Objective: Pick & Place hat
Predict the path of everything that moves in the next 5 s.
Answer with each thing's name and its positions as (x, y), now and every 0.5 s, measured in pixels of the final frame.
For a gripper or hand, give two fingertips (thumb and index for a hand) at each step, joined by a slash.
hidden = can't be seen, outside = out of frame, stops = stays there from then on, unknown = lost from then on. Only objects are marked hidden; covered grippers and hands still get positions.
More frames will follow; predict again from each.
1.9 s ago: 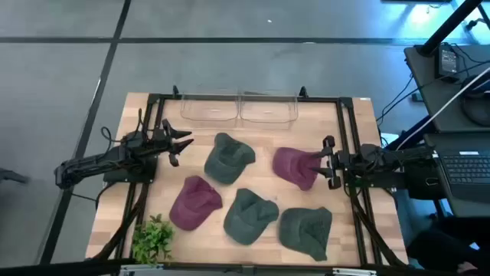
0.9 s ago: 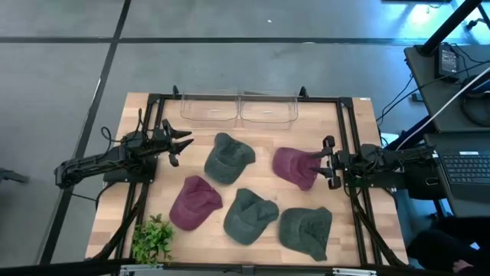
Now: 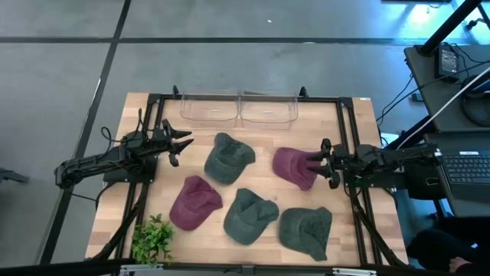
maroon cap: (296, 167) (296, 167) (296, 167) (289, 165) (282, 151) (277, 118) (278, 111) (278, 103) stops
hand on the left: outside outside outside outside outside outside outside outside (333, 262)/(329, 247) (330, 270)/(326, 258) (326, 274)/(321, 264)
robot's right gripper: (306, 168)/(305, 160) (310, 172)/(312, 165) (311, 179)/(314, 172) (312, 177)/(313, 174) (292, 155)/(293, 152) (285, 101)/(286, 97) (279, 75)/(279, 71) (280, 79)/(280, 75) (286, 91)/(286, 88) stops

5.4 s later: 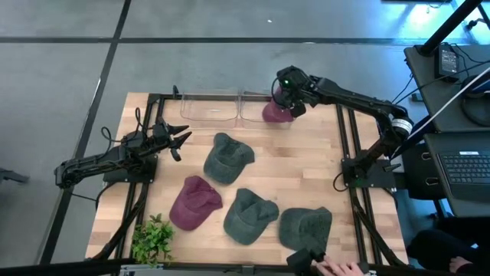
dark green cap: (228, 158) (228, 158) (228, 158) (228, 158) (228, 158) (228, 158) (228, 158) (228, 158) (224, 166) (220, 170) (219, 169)
robot's left gripper: (189, 127)/(192, 132) (188, 125)/(191, 130) (194, 134)/(196, 139) (210, 135)/(212, 141) (232, 140)/(232, 147) (234, 149)/(233, 160) (232, 137)/(234, 150) (241, 136)/(242, 149) (238, 143)/(240, 155) (237, 152)/(235, 163) (233, 146)/(232, 155)
robot's right gripper: (285, 96)/(282, 86) (281, 138)/(277, 127) (278, 160)/(277, 150) (283, 157)/(284, 146) (284, 161)/(285, 150) stops

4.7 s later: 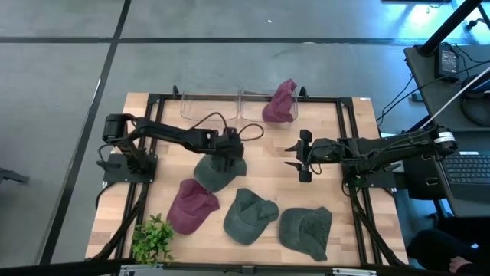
robot's left gripper: (239, 147)/(237, 158) (233, 145)/(232, 153) (232, 150)/(230, 157) (233, 145)/(233, 151) (231, 148)/(231, 154) (232, 151)/(232, 153) (234, 144)/(234, 144) (234, 141)/(234, 143) (231, 144)/(231, 150) (232, 141)/(232, 148) (232, 144)/(232, 154)

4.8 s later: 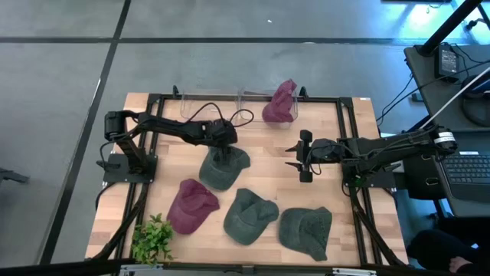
dark green cap: (224, 165) (225, 164) (226, 162) (226, 136) (220, 99) (203, 88) (199, 95) (197, 98) stops
robot's left gripper: (231, 138)/(232, 148) (230, 145)/(231, 152) (231, 149)/(231, 149) (237, 127)/(237, 127) (210, 78)/(210, 78) (198, 73)/(199, 73) (189, 81)/(189, 81) (192, 86)/(192, 86) (191, 86)/(193, 86) (189, 83)/(196, 84) (212, 126)/(213, 133)

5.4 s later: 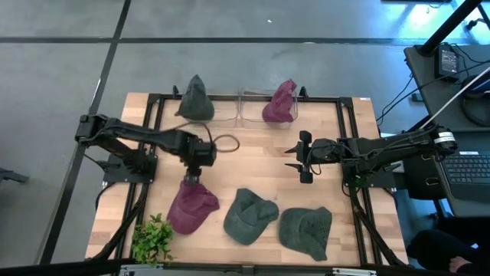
maroon cap: (192, 206) (192, 206) (192, 206) (193, 205) (196, 204) (204, 200) (231, 177) (259, 146) (267, 133) stops
robot's left gripper: (200, 165)/(200, 172) (206, 178)/(204, 185) (200, 184)/(197, 191) (202, 182)/(200, 188) (203, 183)/(201, 189) (215, 186)/(215, 186) (242, 157)/(242, 157) (263, 132)/(263, 132) (265, 130)/(265, 130) stops
robot's right gripper: (285, 164)/(285, 153) (285, 164)/(285, 153) (285, 164)/(285, 153) (285, 164)/(285, 153) (285, 164)/(285, 153) (285, 164)/(285, 153) (279, 162)/(279, 150) (275, 152)/(277, 140) (268, 145)/(271, 134) stops

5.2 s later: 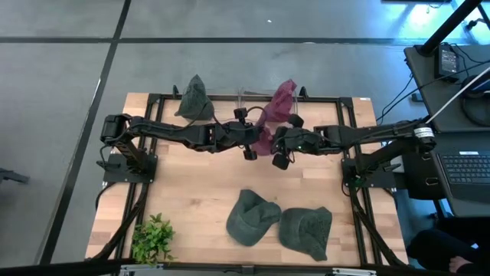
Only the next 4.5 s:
maroon cap: (265, 135) (267, 140) (270, 113) (269, 103) (269, 101) (273, 100) stops
robot's left gripper: (263, 127)/(263, 127) (259, 124)/(261, 128) (243, 121)/(245, 128) (239, 124)/(242, 130) stops
robot's right gripper: (270, 141)/(272, 137) (272, 138)/(272, 138) (278, 108)/(279, 107) (277, 85)/(277, 85) (274, 85)/(274, 85) (281, 81)/(281, 80) (278, 91)/(280, 90) (279, 93)/(285, 87) (288, 101)/(296, 91) (285, 153)/(288, 140)

